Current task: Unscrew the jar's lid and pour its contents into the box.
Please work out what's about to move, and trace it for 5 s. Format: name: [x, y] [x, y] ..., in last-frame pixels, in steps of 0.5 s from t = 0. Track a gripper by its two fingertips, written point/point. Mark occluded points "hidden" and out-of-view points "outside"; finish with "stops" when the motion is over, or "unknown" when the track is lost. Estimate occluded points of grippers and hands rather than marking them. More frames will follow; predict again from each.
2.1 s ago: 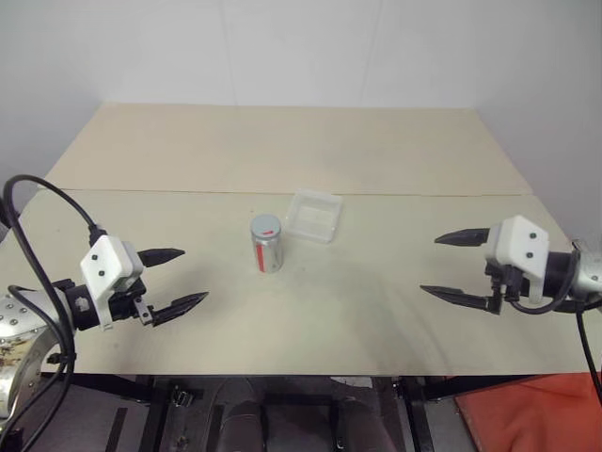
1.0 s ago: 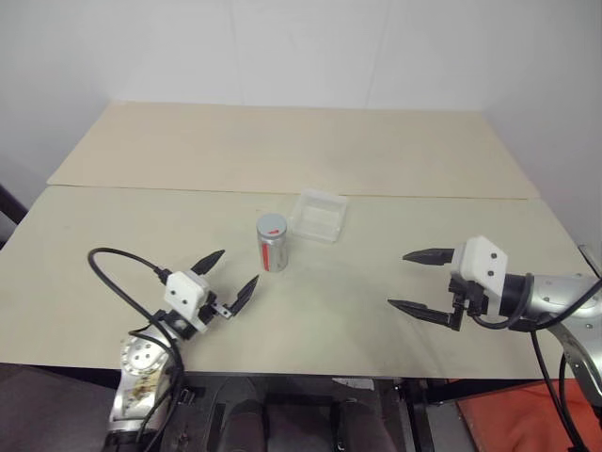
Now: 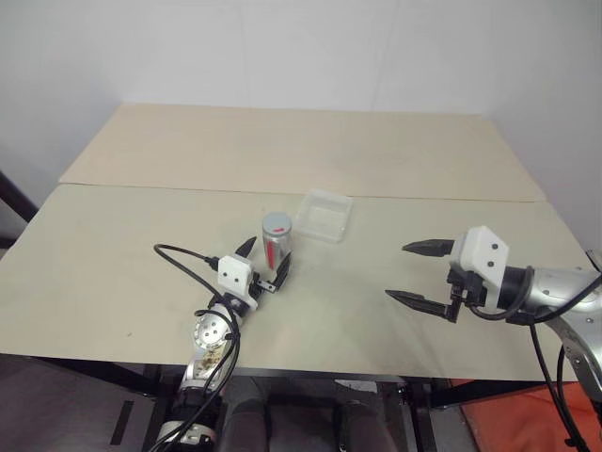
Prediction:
silver jar with red stripe: [277, 243] [277, 242] [275, 243] [275, 244] [278, 243] [283, 242] [290, 242] [293, 242] [297, 248] [304, 258] [300, 257]
grey lid with red arrow: [277, 223] [276, 223] [274, 223] [274, 224] [278, 224] [285, 222] [292, 221] [296, 221] [300, 229] [306, 243] [301, 243]
left gripper: [257, 235]/[292, 250] [261, 229]/[296, 246] [265, 225]/[300, 242] [267, 227]/[299, 243] [270, 230]/[298, 242] [275, 230]/[302, 245] [280, 228]/[308, 250] [284, 228]/[311, 251] [289, 236]/[318, 258] [298, 247]/[329, 268] [294, 248]/[325, 267]
right gripper: [402, 249]/[384, 291] [401, 248]/[383, 290] [401, 247]/[382, 289] [403, 248]/[383, 288] [395, 237]/[374, 278] [341, 208]/[315, 249] [299, 196]/[270, 234] [292, 198]/[268, 229] [288, 210]/[278, 240] [281, 228]/[293, 264] [276, 232]/[293, 265]

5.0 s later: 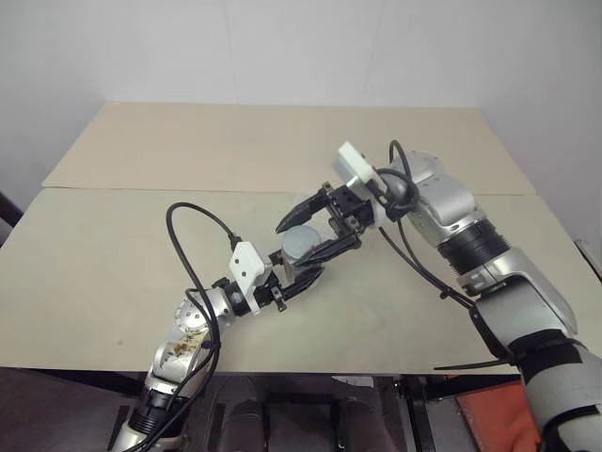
silver jar with red stripe: [300, 257] [290, 248] [288, 238] [286, 240] [287, 241] [287, 241] [289, 242] [294, 248] stops
grey lid with red arrow: [301, 243] [289, 232] [288, 218] [285, 221] [287, 223] [286, 223] [288, 224] [294, 231] stops
left gripper: [294, 248]/[325, 267] [283, 237]/[311, 252] [279, 232]/[307, 250] [277, 234]/[305, 252] [277, 234]/[305, 253] [277, 234]/[305, 254] [279, 235]/[307, 255] [286, 239]/[314, 258] [288, 239]/[317, 258] stops
right gripper: [276, 232]/[293, 265] [309, 187]/[306, 244] [290, 184]/[253, 223] [289, 187]/[252, 220] [296, 190]/[259, 218] [288, 203]/[255, 232] [286, 205]/[262, 229] [284, 215]/[274, 246] [275, 223]/[285, 256] [288, 217]/[300, 256] [312, 198]/[316, 250]

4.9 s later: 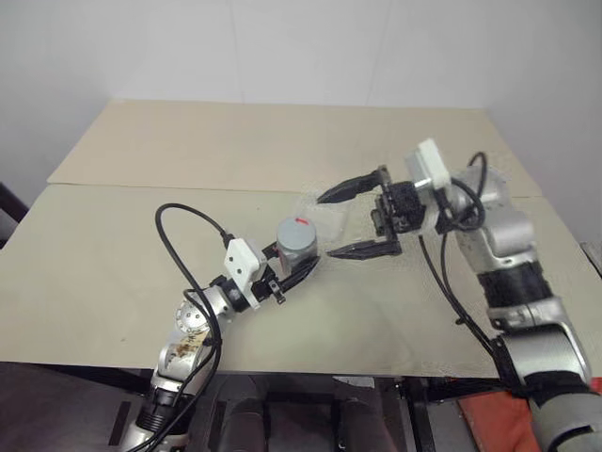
grey lid with red arrow: [296, 234] [295, 233] [296, 234] [295, 234] [294, 235] [295, 236] [295, 236] [305, 233] [309, 232] [309, 226] [309, 225]
right gripper: [316, 201]/[325, 253] [295, 187]/[278, 236] [284, 199]/[267, 246] [302, 202]/[285, 245] [323, 205]/[306, 246] [325, 200]/[308, 245] [289, 207]/[272, 250] [300, 205]/[282, 246] [315, 203]/[298, 246] [315, 207]/[298, 244] [309, 202]/[293, 238]

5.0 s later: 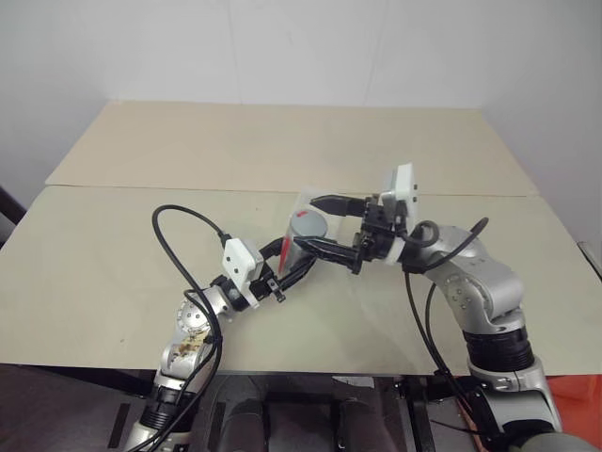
grey lid with red arrow: [309, 225] [307, 220] [303, 219] [295, 223] [296, 225] [304, 225] stops
right gripper: [309, 202]/[293, 238] [306, 201]/[289, 237] [319, 204]/[304, 241] [314, 226]/[304, 268] [310, 216]/[296, 259] [295, 195]/[278, 237] [303, 198]/[287, 239] [315, 201]/[299, 242] [326, 203]/[311, 244] [336, 202]/[319, 236] [333, 213]/[320, 256]

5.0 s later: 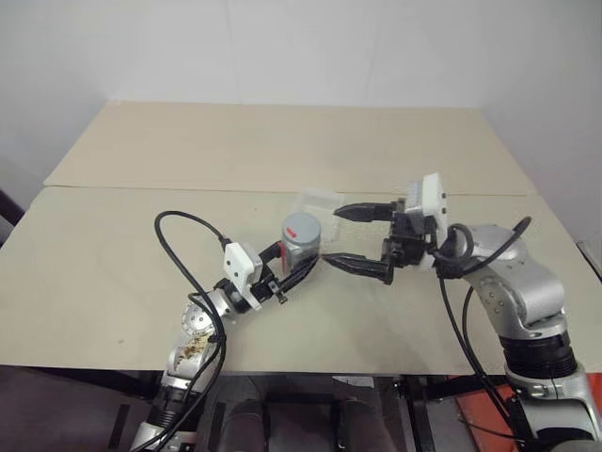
silver jar with red stripe: [300, 246] [301, 246] [302, 246] [303, 247] [302, 251] [301, 254] [276, 232] [277, 213] [296, 158] [304, 162] [308, 153]
grey lid with red arrow: [301, 229] [303, 229] [305, 229] [310, 226] [333, 215] [357, 203] [390, 282] [393, 288] stops
left gripper: [289, 239]/[320, 254] [290, 239]/[321, 256] [291, 239]/[321, 257] [292, 240]/[322, 259] [291, 242]/[321, 261] [291, 245]/[320, 264] [266, 223]/[293, 236] [268, 203]/[293, 218] [297, 144]/[306, 159] [303, 156]/[318, 157] [304, 149]/[320, 143]
right gripper: [333, 213]/[320, 256] [321, 212]/[309, 251] [310, 212]/[297, 246] [308, 210]/[295, 241] [331, 199]/[318, 229] [355, 188]/[341, 217] [391, 271]/[374, 287] [398, 247]/[371, 270] [393, 230]/[365, 258] [400, 231]/[369, 258] [403, 232]/[371, 259]

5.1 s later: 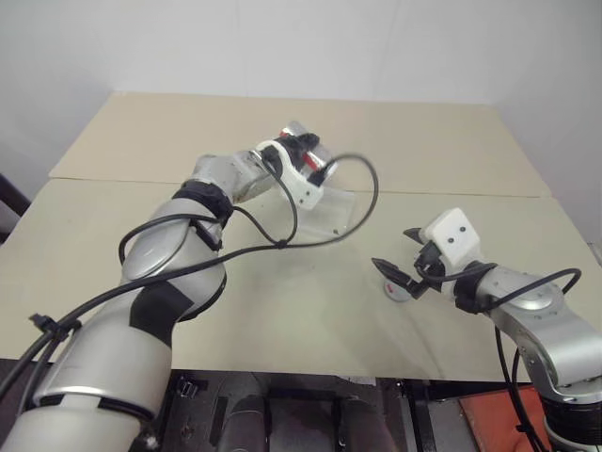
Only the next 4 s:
silver jar with red stripe: [309, 150] [273, 157] [262, 207] [260, 224] [257, 228] stops
left gripper: [305, 146]/[320, 138] [263, 153]/[287, 160] [251, 203]/[277, 207] [245, 223]/[277, 227] [238, 233]/[276, 238] [231, 248]/[265, 264] [216, 264]/[242, 299] [188, 265]/[211, 304] [183, 262]/[205, 301]
right gripper: [403, 232]/[371, 259] [403, 237]/[372, 262] [393, 237]/[365, 262] [393, 239]/[364, 263] [392, 240]/[363, 265] [394, 247]/[368, 275] [423, 257]/[404, 295] [443, 261]/[429, 303] [448, 261]/[432, 302]

